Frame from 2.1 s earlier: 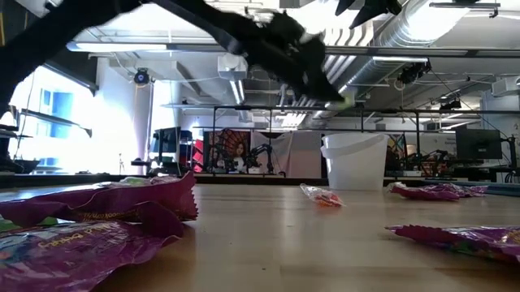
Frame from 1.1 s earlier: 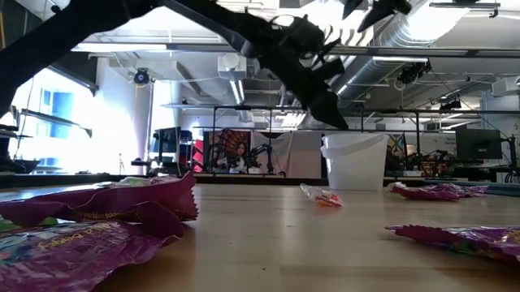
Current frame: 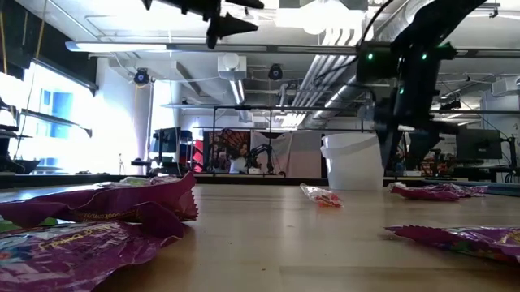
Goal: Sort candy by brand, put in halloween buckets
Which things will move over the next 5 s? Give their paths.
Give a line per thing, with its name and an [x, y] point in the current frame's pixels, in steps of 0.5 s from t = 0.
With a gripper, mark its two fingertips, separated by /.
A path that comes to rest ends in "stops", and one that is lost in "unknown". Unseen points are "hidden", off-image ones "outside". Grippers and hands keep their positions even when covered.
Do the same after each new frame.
white plastic bucket: [355, 161] [352, 161] [340, 157] [343, 158] [345, 160] stops
robot's left gripper: [257, 27]/[263, 8] [257, 27]/[263, 7] [258, 26]/[263, 6] [258, 26]/[263, 6] [258, 25]/[263, 5] [257, 27]/[263, 7] [257, 27]/[263, 7] [260, 19]/outside [263, 2]/outside outside [264, 1]/outside
robot's right gripper: [387, 169]/[410, 171] [384, 187]/[407, 185] [393, 193]/[408, 192] [400, 179]/[403, 179] [379, 115]/[379, 115] outside [329, 62]/[330, 66] [333, 108]/[349, 121] outside/[363, 44] outside outside

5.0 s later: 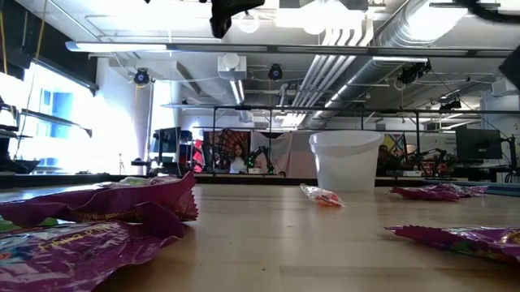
orange wrapped candy: [323, 197] [323, 197] [323, 197] [323, 197] [323, 197] [323, 197] [323, 197] [323, 197] [323, 197] [323, 197] [329, 185]
robot's left gripper: [264, 1]/outside [264, 2]/outside [264, 3]/outside [263, 8]/outside [263, 8]/outside [263, 9]/outside [263, 9]/outside [263, 9]/outside outside [166, 73]/[167, 52] [173, 93]/[178, 76]
robot's right gripper: outside outside outside outside outside [315, 28]/[315, 28] [331, 102]/[336, 104] [315, 59]/[327, 76] [305, 124]/[329, 138] [295, 167]/[324, 174] [304, 200]/[330, 201]

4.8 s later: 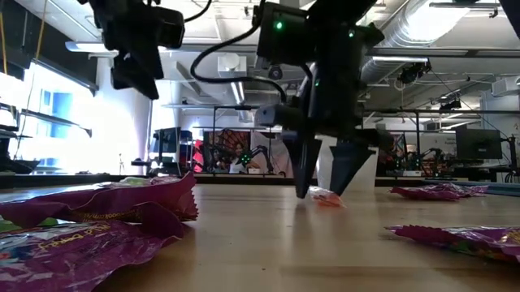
orange wrapped candy: [325, 197] [335, 166] [281, 39] [272, 30] hidden hidden hidden hidden hidden hidden hidden
robot's left gripper: [157, 98]/[161, 80] [186, 85]/[191, 66] [188, 87]/[193, 70] [191, 88]/[197, 72] [193, 86]/[200, 69] [200, 81]/[207, 63] [200, 82]/[208, 64] [212, 76]/[219, 58] stops
robot's right gripper: [302, 197]/[332, 200] [318, 188]/[319, 188] [250, 16]/[250, 16] [248, 37]/[248, 37] [324, 64]/[324, 64] [335, 106]/[343, 110] [335, 37]/[341, 64] outside outside outside outside

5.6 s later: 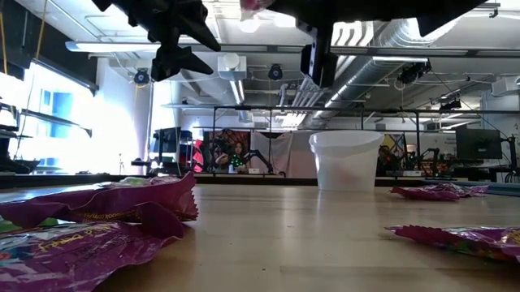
pink wrapped candy: [253, 4] [292, 55] [331, 107] hidden hidden hidden hidden hidden hidden hidden hidden
robot's left gripper: [212, 72]/[219, 52] [213, 70]/[218, 50] [234, 52]/[238, 34] [227, 60]/[236, 46] [137, 135]/[147, 135] [136, 153]/[144, 154] [134, 162]/[144, 164] [129, 166]/[138, 168] [127, 174]/[136, 176] [127, 176]/[135, 177] [133, 176]/[133, 176]
robot's right gripper: outside [293, 40]/[293, 40] [331, 105]/[332, 106] [324, 112]/[339, 122] [309, 93]/[323, 109] [309, 92]/[323, 108] [309, 92]/[322, 108] [308, 91]/[322, 107] [307, 90]/[321, 107] stops

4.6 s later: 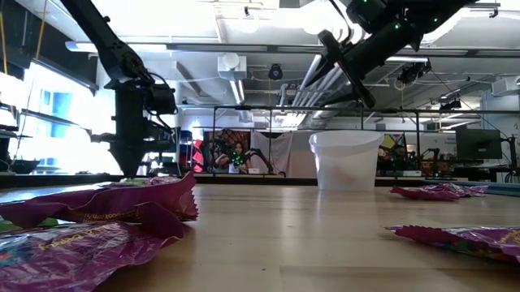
green wrapped candy: [135, 182] [135, 182] [135, 182] [135, 182] [135, 182] [135, 182] [135, 182] [138, 181] [138, 165] [170, 96] [220, 51]
robot's left gripper: [129, 176]/[132, 177] [133, 172]/[133, 172] [128, 163]/[128, 163] [126, 169]/[131, 170] [131, 171]/[140, 174] [131, 170]/[140, 173] [130, 174]/[142, 178] [125, 179]/[137, 183] [128, 173]/[129, 173] [161, 105]/[161, 105] [214, 65]/[214, 65]

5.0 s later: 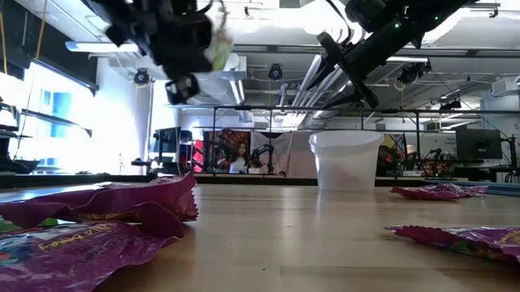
green wrapped candy: [219, 51] [236, 51] [296, 56] [327, 109] hidden hidden hidden hidden hidden hidden hidden
robot's left gripper: [211, 69]/[211, 69] [225, 70]/[225, 70] [290, 76]/[290, 76] [322, 119]/[322, 119] [317, 126]/[326, 120] [274, 81]/[282, 63] [158, 86]/[156, 65] [41, 149]/[11, 135] [38, 191]/[6, 186] [27, 219]/outside [105, 164]/[105, 164]
robot's right gripper: [307, 91]/[321, 108] [307, 92]/[322, 108] outside/[317, 13] [317, 6]/[321, 30] outside/[321, 23] [317, 3]/[321, 26] outside outside outside outside outside

